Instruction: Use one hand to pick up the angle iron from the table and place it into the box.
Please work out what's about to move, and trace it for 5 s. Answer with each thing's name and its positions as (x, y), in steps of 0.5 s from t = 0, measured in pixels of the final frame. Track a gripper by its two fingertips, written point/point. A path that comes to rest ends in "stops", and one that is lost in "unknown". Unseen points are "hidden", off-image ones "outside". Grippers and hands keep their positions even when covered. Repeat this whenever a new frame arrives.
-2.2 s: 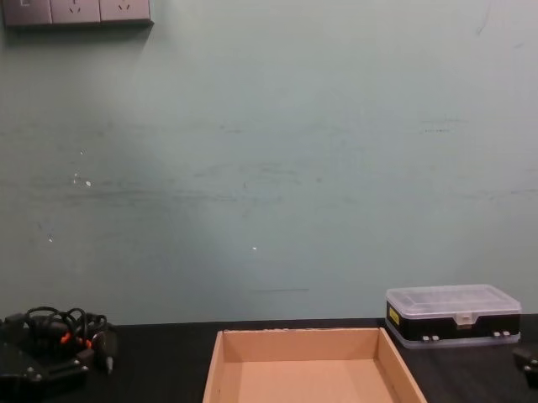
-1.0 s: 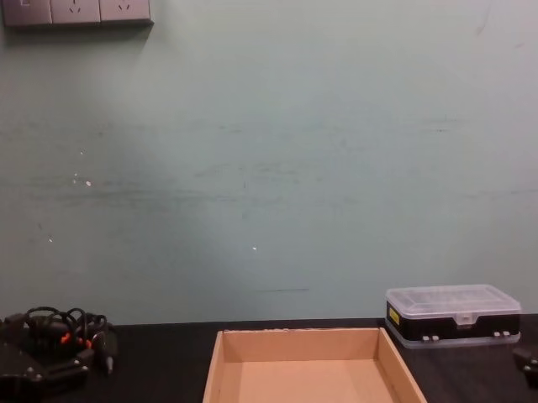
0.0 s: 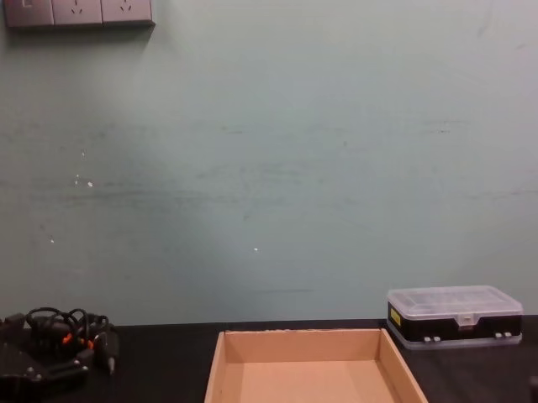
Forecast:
silver angle bracket: hidden hidden hidden hidden hidden hidden hidden hidden (425, 382) (371, 327) (344, 351)
robot's right gripper: outside outside outside outside outside outside outside outside (434, 396)/(458, 369) (370, 327)/(395, 312) (341, 357)/(366, 342)

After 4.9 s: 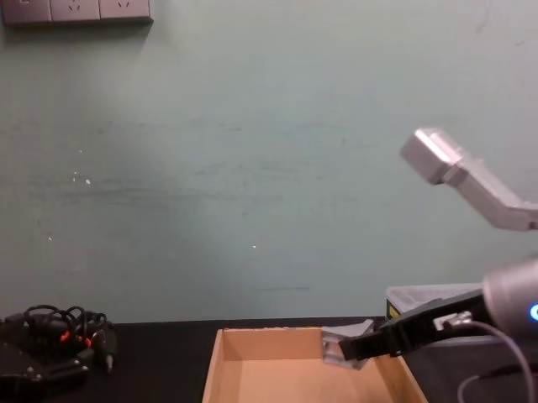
silver angle bracket: (347, 344) (335, 372) (338, 379) (340, 390) stops
robot's right gripper: (347, 349)/(372, 335) (336, 381)/(360, 365) (335, 383)/(362, 365) (327, 388)/(371, 359) (329, 384)/(373, 357) (311, 385)/(353, 349) outside outside outside outside outside

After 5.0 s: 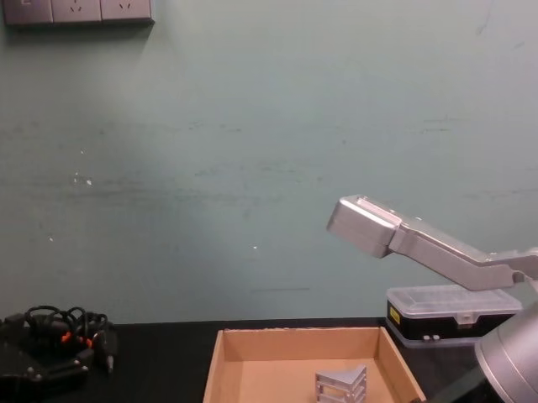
silver angle bracket: hidden hidden hidden hidden hidden (304, 337) (295, 351) (281, 376) (282, 383) (288, 393) (288, 393)
robot's right gripper: outside outside outside outside outside (320, 333)/(324, 330) (302, 325)/(306, 322) (289, 356)/(293, 353) (291, 362)/(295, 358) (280, 370)/(299, 354) (272, 372)/(310, 342)

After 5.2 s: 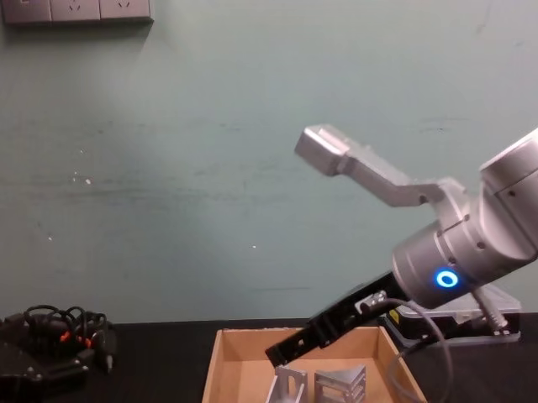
robot's right gripper: (273, 358)/(315, 324) (265, 377)/(312, 336) outside/(308, 380) outside outside outside outside outside outside outside outside

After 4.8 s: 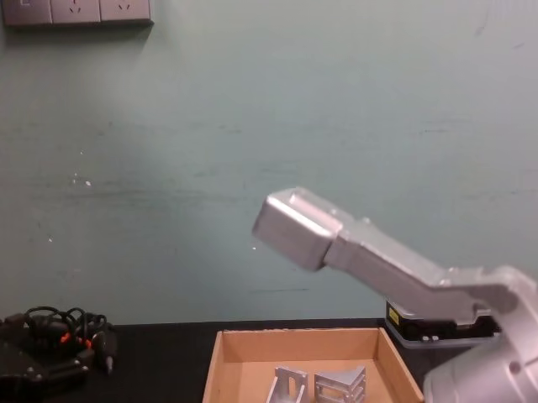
silver angle bracket: hidden (314, 389) (334, 388) (341, 399) hidden hidden hidden hidden hidden hidden hidden
robot's right gripper: outside (295, 398)/(319, 374) (336, 381)/(360, 362) (342, 399)/(365, 380) outside/(358, 390) outside/(361, 387) outside/(371, 380) (330, 383)/(384, 343) (362, 340)/(421, 303) (379, 332)/(439, 295) (378, 333)/(438, 296)

